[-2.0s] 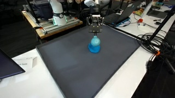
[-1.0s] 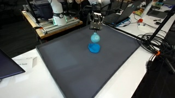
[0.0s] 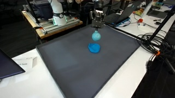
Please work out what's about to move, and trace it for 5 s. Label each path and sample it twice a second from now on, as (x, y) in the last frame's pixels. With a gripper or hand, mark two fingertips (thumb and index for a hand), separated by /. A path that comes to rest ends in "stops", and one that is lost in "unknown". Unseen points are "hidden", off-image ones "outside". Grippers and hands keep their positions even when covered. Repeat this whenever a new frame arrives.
teal ball tool with black handle: (97, 32) (97, 31) (98, 30) (98, 29) (98, 30) (99, 30) (98, 29) (95, 30) (94, 32) (94, 35) (96, 35)
gripper: (95, 26)/(99, 26) (95, 25)/(100, 26) (96, 24)/(100, 25) (97, 23)/(101, 24) (97, 25)/(101, 26) (98, 24)/(102, 26) (96, 23)/(101, 23) (93, 23)/(98, 24) (91, 27)/(97, 27) (91, 31)/(96, 30) (93, 30)/(98, 29)

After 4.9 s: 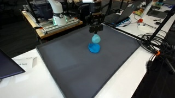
teal ball tool with black handle: (96, 35) (97, 36) (96, 40) (95, 41) (96, 42) (96, 42) (94, 44) (94, 45) (94, 45) (95, 43) (95, 44)
gripper: (92, 30)/(98, 29) (93, 32)/(99, 31) (91, 35)/(97, 34) (90, 37)/(96, 36) (91, 38)/(96, 36) (91, 39)/(97, 37) (90, 41)/(95, 39) (88, 42)/(94, 40) (88, 42)/(93, 41) (89, 41)/(95, 39) (89, 42)/(95, 40)

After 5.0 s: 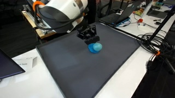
teal ball tool with black handle: (95, 44) (96, 45) (96, 46) (97, 47) (97, 48) (96, 47) (93, 44) (88, 36) (87, 25) (85, 19) (84, 19)
human hand: (96, 2)/(97, 4) (96, 2)/(97, 4) (96, 2)/(97, 4) (96, 2)/(96, 4) (96, 2)/(96, 4) (96, 3)/(96, 5) (96, 4)/(96, 6) (96, 5)/(97, 7) (97, 5)/(98, 8) stops
gripper: (89, 42)/(95, 40) (90, 43)/(95, 41) (90, 44)/(95, 43) (91, 45)/(95, 44) (91, 46)/(95, 45) (91, 45)/(96, 43) (87, 41)/(92, 39) (83, 33)/(88, 32) (83, 21)/(88, 20) (81, 15)/(86, 14) (81, 15)/(86, 14)

